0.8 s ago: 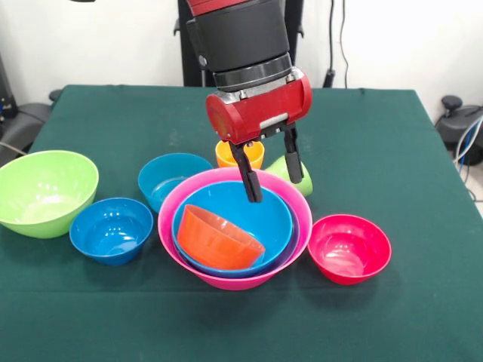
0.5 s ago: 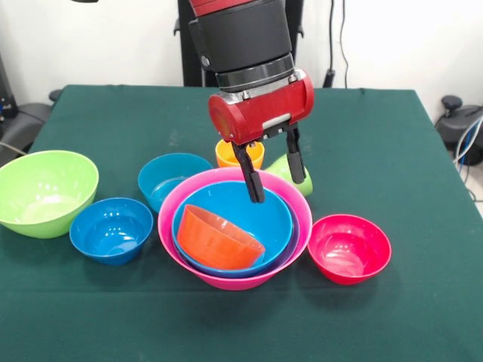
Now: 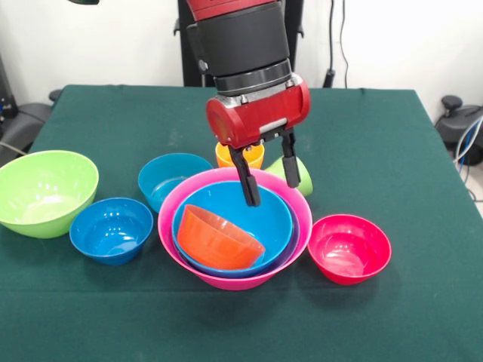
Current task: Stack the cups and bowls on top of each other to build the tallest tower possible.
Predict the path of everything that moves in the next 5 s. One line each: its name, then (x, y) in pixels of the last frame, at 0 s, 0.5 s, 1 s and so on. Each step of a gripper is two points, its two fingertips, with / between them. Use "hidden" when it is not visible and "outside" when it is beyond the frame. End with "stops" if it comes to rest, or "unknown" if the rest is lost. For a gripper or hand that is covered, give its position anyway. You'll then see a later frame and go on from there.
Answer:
gripper: (294, 184)/(264, 198) (278, 190)/(249, 203) (252, 199)/(222, 212) (224, 207)/(194, 221) (209, 220)/(179, 235) (204, 223)/(174, 238) (209, 225)/(179, 240) (214, 226)/(184, 242) (209, 221)/(180, 236) (210, 216)/(182, 232) (223, 215)/(198, 230)

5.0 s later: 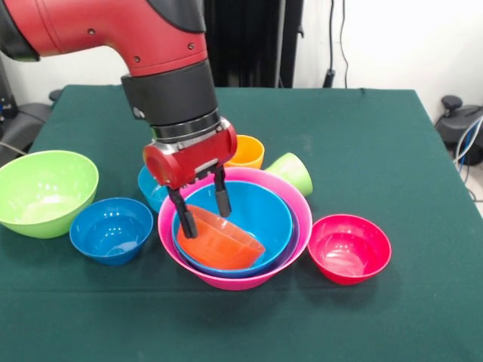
orange bowl: (219, 238) (226, 236) (231, 234) (232, 235) (232, 237) (227, 239) (227, 239) (232, 229) (237, 223) (240, 226) (243, 230)
large blue bowl: (232, 228) (233, 228) (233, 228) (239, 228) stops
gripper: (230, 215)/(206, 230) (239, 229)/(216, 244) (239, 242)/(228, 250) (227, 247)/(227, 247) (213, 237)/(213, 237) (218, 228)/(193, 239) (216, 226)/(191, 237) (209, 230)/(205, 233) (210, 232)/(210, 232) (211, 233)/(211, 233) (213, 244)/(213, 244)

